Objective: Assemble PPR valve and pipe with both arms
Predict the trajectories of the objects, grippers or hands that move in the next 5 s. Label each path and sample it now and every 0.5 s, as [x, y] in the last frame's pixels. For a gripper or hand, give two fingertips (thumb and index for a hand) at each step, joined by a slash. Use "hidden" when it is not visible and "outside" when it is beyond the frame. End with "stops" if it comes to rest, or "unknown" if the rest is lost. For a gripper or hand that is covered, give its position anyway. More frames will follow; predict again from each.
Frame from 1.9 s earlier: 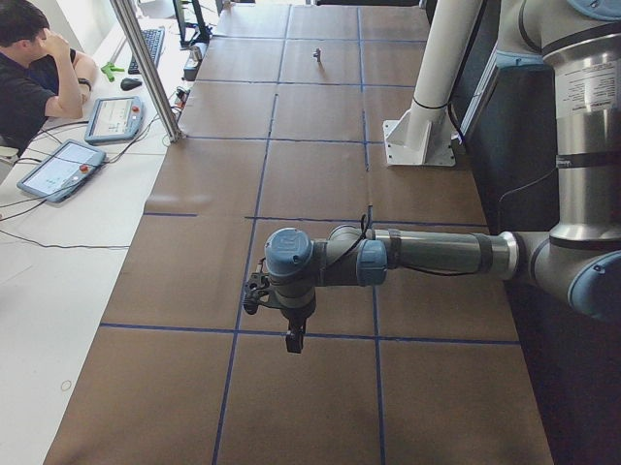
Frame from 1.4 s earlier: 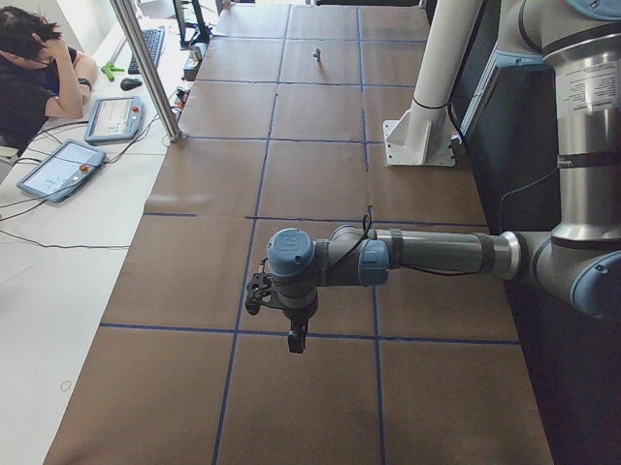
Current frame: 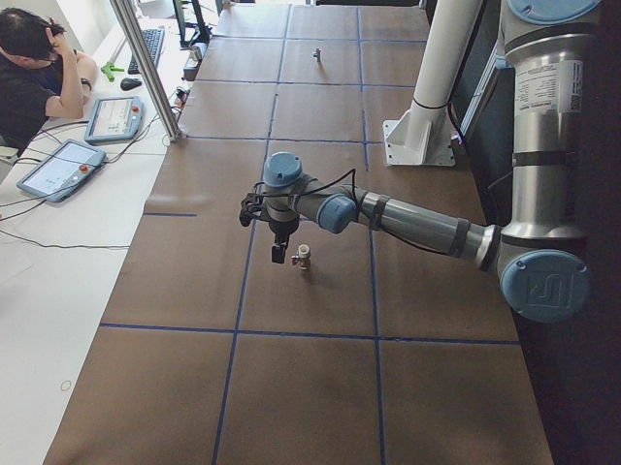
white and brass PPR valve: [303, 257] [303, 257] [303, 257] [303, 257] [303, 257] [303, 257] [303, 256] [303, 255] [303, 253] [302, 247] [300, 205]
hand on the left: [50, 45]/[47, 29] [50, 45]/[47, 29] [56, 47]/[57, 35] [63, 50]/[73, 44] [57, 49]/[57, 39] [50, 49]/[43, 34] [47, 50]/[42, 31] [46, 51]/[40, 33] [45, 52]/[37, 35] [44, 52]/[36, 36] [50, 52]/[42, 33]
robot's left gripper: [282, 262]/[289, 235] [301, 260]/[304, 235] [307, 261]/[310, 236] [308, 261]/[311, 237] [308, 261]/[311, 237] [307, 262]/[310, 238] [304, 264]/[307, 241] [304, 260]/[306, 246] [304, 256]/[306, 246] [303, 250]/[304, 241] [290, 201]/[290, 192]

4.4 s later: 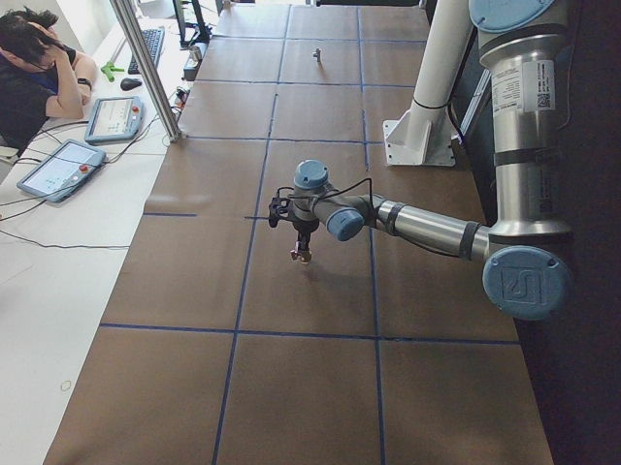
white and brass PPR valve: [303, 252] [300, 210] [298, 168] [295, 126] [301, 128] [306, 133] stops
hand on the left: [44, 52]/[35, 37] [49, 52]/[42, 34] [55, 52]/[48, 31] [61, 51]/[55, 27] [62, 50]/[54, 30] [61, 48]/[53, 32] [59, 47]/[53, 33] [60, 47]/[62, 33] [62, 47]/[71, 34] [63, 47]/[74, 34] [63, 47]/[77, 35]
robot's left gripper: [303, 251]/[304, 242] [292, 210]/[292, 201] [291, 147]/[291, 139] [298, 124]/[296, 117] [308, 128]/[306, 122] [310, 131]/[308, 125] [311, 130]/[309, 124] [312, 131]/[309, 123] [315, 131]/[310, 118] [314, 137]/[314, 121] [289, 168]/[298, 149]
robot's right gripper: [320, 8]/[318, 1] [320, 8]/[318, 1] [320, 8]/[318, 1] [320, 8]/[318, 2] [320, 8]/[318, 2] [320, 8]/[318, 2] [321, 9]/[319, 2] [321, 9]/[319, 2] [320, 9]/[318, 2] [312, 8]/[310, 1] [308, 7]/[305, 0]

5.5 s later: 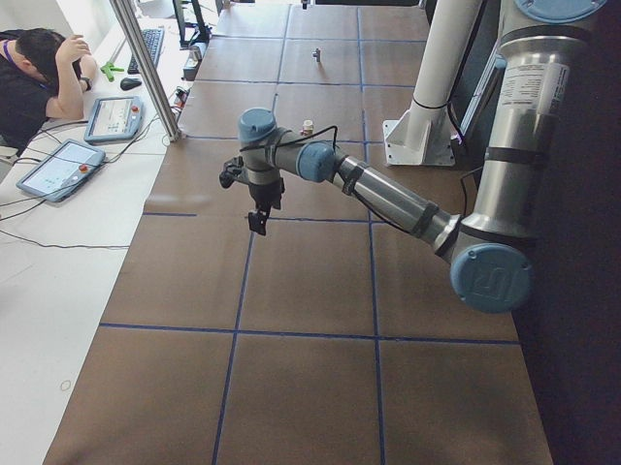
small metal pipe fitting: [317, 55] [317, 55] [317, 55] [317, 55] [317, 55] [317, 55] [317, 55] [316, 55] [309, 55] [303, 56] [303, 74]
hand on the left: [64, 46]/[79, 36] [64, 46]/[78, 36] [65, 47]/[79, 36] [66, 47]/[81, 37] [66, 47]/[81, 37] [66, 47]/[81, 37] [67, 47]/[82, 37] [68, 48]/[83, 38] [72, 51]/[90, 41] [76, 53]/[94, 43] [71, 48]/[84, 38]
robot's left gripper: [264, 236]/[278, 212] [282, 313]/[292, 279] [295, 328]/[304, 293] [295, 328]/[304, 293] [295, 328]/[304, 293] [296, 328]/[304, 293] [296, 328]/[304, 293] [295, 328]/[304, 293] [295, 328]/[304, 293] [297, 336]/[304, 300] [297, 343]/[303, 308]
robot's right gripper: [307, 11]/[305, 6] [309, 27]/[307, 20] [317, 43]/[315, 35] [322, 53]/[320, 44] [324, 57]/[321, 48] [320, 59]/[318, 51] [321, 58]/[319, 50] [321, 58]/[319, 51] [318, 55]/[317, 53] [303, 57]/[303, 54] [295, 72]/[297, 69]

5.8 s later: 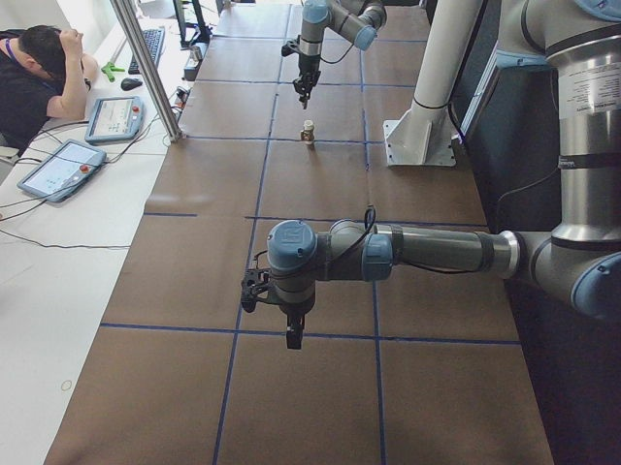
small metal pipe fitting: [304, 102] [306, 107] [309, 112] [310, 115] [310, 115] [310, 115] stops
hand on the left: [62, 41]/[69, 31] [64, 42]/[71, 33] [65, 44]/[73, 35] [65, 44]/[72, 35] [60, 43]/[62, 32] [56, 43]/[54, 29] [56, 44]/[55, 31] [55, 44]/[52, 31] [52, 45]/[51, 31] [50, 45]/[50, 31] [47, 46]/[49, 31]
robot's right gripper: [304, 102]/[308, 100] [311, 113]/[315, 110] [313, 116]/[317, 112] [311, 116]/[315, 112] [311, 115]/[315, 112] [310, 116]/[314, 113] [310, 116]/[314, 113] [309, 118]/[313, 115] stops

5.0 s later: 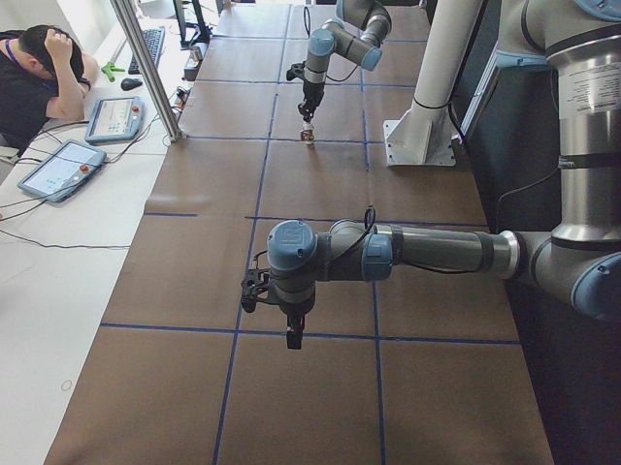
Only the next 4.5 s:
hand on the left: [48, 46]/[49, 31] [36, 48]/[40, 27] [29, 50]/[33, 25] [30, 49]/[28, 29] [31, 49]/[24, 32] [33, 47]/[24, 33] [35, 45]/[28, 31] [40, 42]/[41, 32] [46, 42]/[50, 32] [52, 42]/[58, 32]
hand on the right: outside outside outside outside outside outside outside [70, 70]/[70, 77] [63, 55]/[67, 55] [56, 39]/[64, 32]
robot's right gripper: [308, 122]/[312, 119] [307, 123]/[311, 120] [304, 124]/[315, 113] [291, 109]/[300, 97] [272, 72]/[277, 61] [289, 33]/[288, 23] [318, 6]/outside outside stops

